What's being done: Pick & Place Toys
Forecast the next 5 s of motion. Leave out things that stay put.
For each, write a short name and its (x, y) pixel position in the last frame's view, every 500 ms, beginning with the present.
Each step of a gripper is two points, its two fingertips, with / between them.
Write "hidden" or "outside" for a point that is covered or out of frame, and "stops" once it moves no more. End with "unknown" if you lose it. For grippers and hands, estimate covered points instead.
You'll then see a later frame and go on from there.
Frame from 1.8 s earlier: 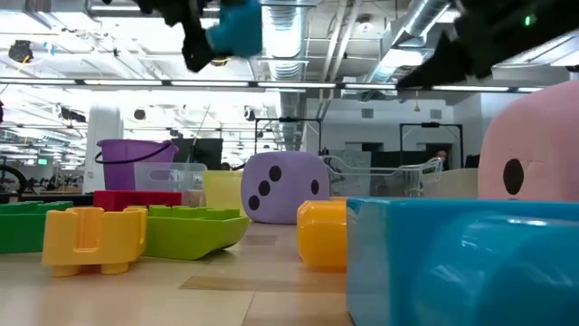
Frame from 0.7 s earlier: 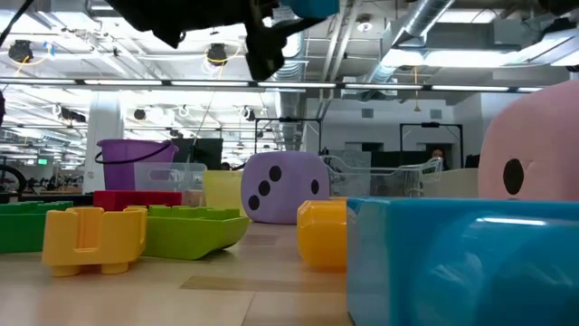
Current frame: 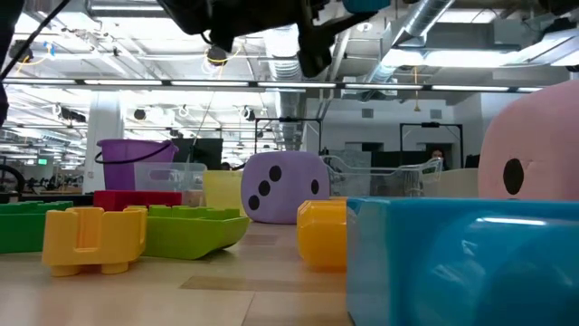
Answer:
small blue toy block: (365, 2) (370, 1) (374, 1) (378, 10) (382, 25) (386, 41) (424, 83) (462, 125) hidden hidden hidden
robot's left gripper: (370, 5)/outside outside (380, 3)/outside (381, 6)/outside (364, 17)/outside (303, 47)/outside (269, 63)/(275, 45) (259, 105)/(266, 98) (265, 100)/(274, 92) (269, 94)/(279, 84) (284, 76)/(288, 54)
robot's right gripper: outside outside outside outside outside (375, 47)/(375, 47) (397, 101)/(397, 101) (458, 131)/(458, 131) (464, 141)/(469, 141) (440, 134)/(449, 134) (390, 102)/(392, 105)

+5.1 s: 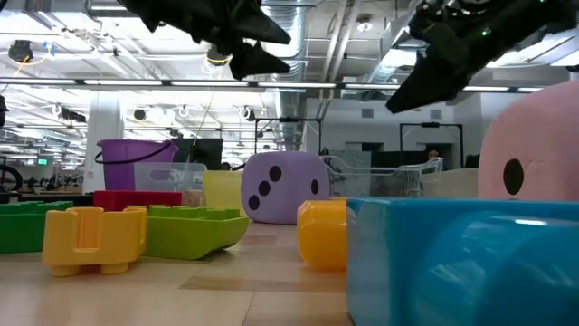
red toy block: (138, 206) (138, 206) (138, 206) (138, 206) (133, 206) (165, 176) (192, 132) (202, 24) (194, 34) (192, 90) (201, 139)
robot's left gripper: (287, 68)/(288, 42) (235, 88)/(252, 57) (192, 139)/(217, 106) (142, 220)/(170, 199) (116, 224)/(135, 222) (165, 219)/(166, 218) (210, 136)/(206, 129) outside (198, 38)/(204, 39) (192, 92)/(198, 93) (198, 140)/(203, 142)
robot's right gripper: (386, 109)/(389, 112) (352, 154)/(357, 155) (344, 163)/(347, 164) (345, 165)/(348, 165) (346, 166)/(349, 167) (345, 166)/(348, 166) (330, 82)/(329, 86) outside outside (287, 50)/(296, 52) (282, 53)/(291, 55)

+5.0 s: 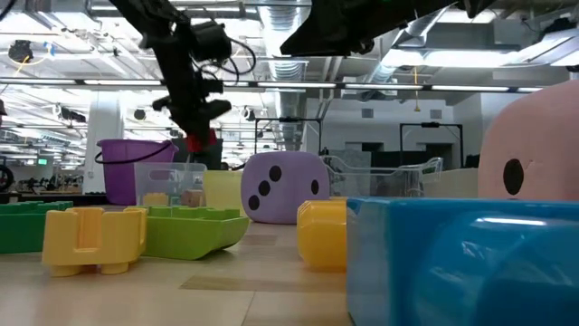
red toy block: (201, 139) (192, 190) stops
dark green toy block: (29, 227) (29, 227) (29, 227) (29, 227) (29, 227) (30, 227) (30, 227) (31, 227) (48, 214) (66, 201) (77, 193)
robot's left gripper: (198, 140)/(203, 142) (194, 156)/(203, 159) (204, 143)/(213, 134) (189, 59)/(152, 35) (143, 82)/(41, 64) (151, 93)/(40, 77) (155, 96)/(42, 85) (133, 195)/(7, 213) (112, 221)/outside (86, 224)/(26, 233) (110, 131)/(67, 126)
robot's right gripper: (282, 53)/(291, 55) (285, 65)/(293, 66) (282, 48)/(289, 48) (307, 64)/(315, 66) (313, 52)/(322, 55) stops

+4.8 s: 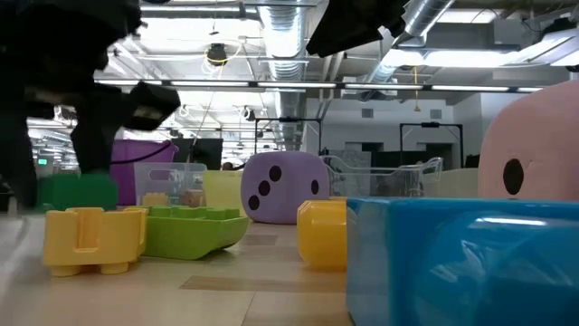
dark green toy block: (77, 193) hidden hidden hidden hidden hidden hidden (247, 99) (209, 138) (182, 185) (178, 195)
robot's left gripper: (92, 200)/(47, 203) (150, 24)/(123, 1) (181, 8)/outside outside outside outside outside (255, 79)/(254, 65) (195, 143)/(201, 146) (183, 142)/(197, 150) (246, 105)/(246, 79)
robot's right gripper: (310, 51)/(319, 54) (308, 49)/(317, 50) outside outside outside outside outside outside outside outside outside/(375, 13)

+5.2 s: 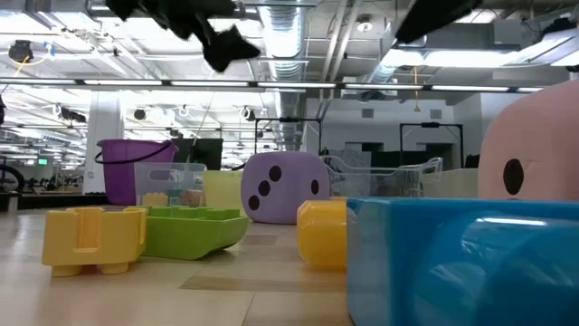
lime green curved toy block: (192, 232) (192, 232) (192, 232) (194, 231) (200, 230) (204, 207) (195, 105) (184, 113) (170, 179) (166, 194) (166, 194)
robot's left gripper: (258, 55)/(237, 16) (250, 83)/(216, 56) (229, 150)/(151, 140) (233, 212)/(167, 234) (227, 217)/(177, 233) (207, 208)/(186, 211) (184, 93)/(186, 94) (178, 105)/(186, 109) (184, 127)/(193, 117) (154, 61)/(103, 8) (43, 108)/outside
robot's right gripper: (398, 39)/(404, 41) (353, 116)/(366, 106) (301, 122)/(315, 118) (293, 90)/(311, 96) (292, 80)/(310, 89) (287, 73)/(306, 84) (280, 63)/(300, 77) (273, 52)/(294, 69) (274, 50)/(294, 66) (273, 48)/(292, 65) (270, 43)/(290, 62)

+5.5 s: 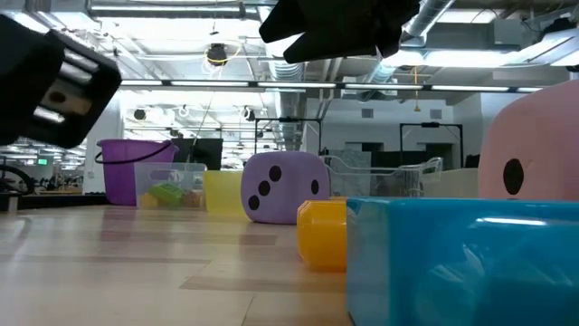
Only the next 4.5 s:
yellow notched toy block: hidden hidden hidden (20, 112) (84, 145) (149, 178) (187, 197) stops
robot's left gripper: outside outside outside (108, 88)/(67, 85) (184, 59)/(189, 58) (178, 105)/(189, 109) (202, 124)/(211, 118) (187, 62)/(154, 18) (170, 64)/outside (197, 79)/(145, 17)
robot's right gripper: (266, 37)/(287, 57) (264, 34)/(286, 56) (262, 31)/(284, 53) (257, 21)/(280, 47) (255, 17)/(278, 44) (254, 18)/(277, 44) (256, 20)/(279, 46) outside/(292, 20) outside/(292, 37) (395, 86)/(366, 124)

